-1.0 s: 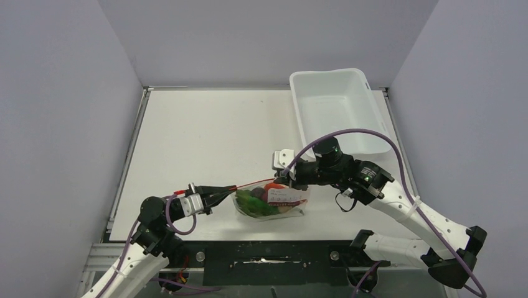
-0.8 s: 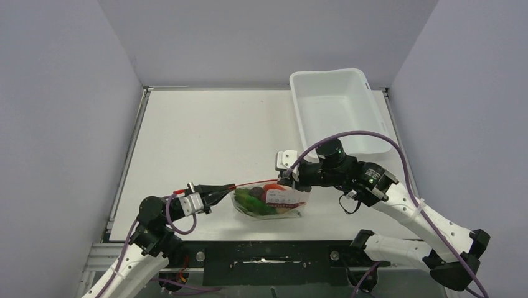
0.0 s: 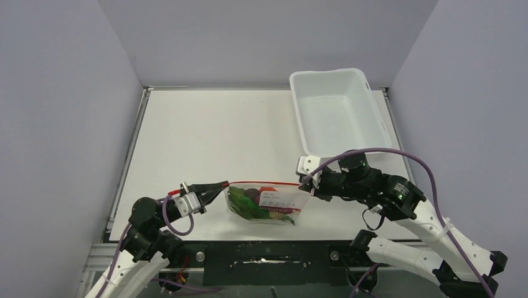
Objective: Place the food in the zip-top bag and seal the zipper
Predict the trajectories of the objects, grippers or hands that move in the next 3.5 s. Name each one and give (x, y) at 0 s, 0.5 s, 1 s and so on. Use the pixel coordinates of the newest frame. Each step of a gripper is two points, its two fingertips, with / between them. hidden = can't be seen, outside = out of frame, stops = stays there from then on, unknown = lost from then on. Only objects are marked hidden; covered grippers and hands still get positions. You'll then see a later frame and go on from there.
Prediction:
clear zip-top bag with red zipper holding vegetables: (266, 202) (268, 202) (269, 202) (261, 198) (253, 194) (252, 178) (250, 173) (247, 174)
robot's left gripper: (228, 183)/(228, 183) (226, 181)/(226, 181) (226, 182)/(226, 182) (216, 177)/(216, 177) (215, 172)/(215, 172) (213, 164)/(213, 164) (205, 160)/(212, 161) (189, 147)/(207, 146)
robot's right gripper: (299, 186)/(299, 185) (312, 188)/(313, 187) (312, 192)/(313, 190) (298, 188)/(298, 187) (286, 158)/(287, 157) (277, 135)/(278, 133) (275, 133)/(292, 113) (285, 130)/(308, 122)

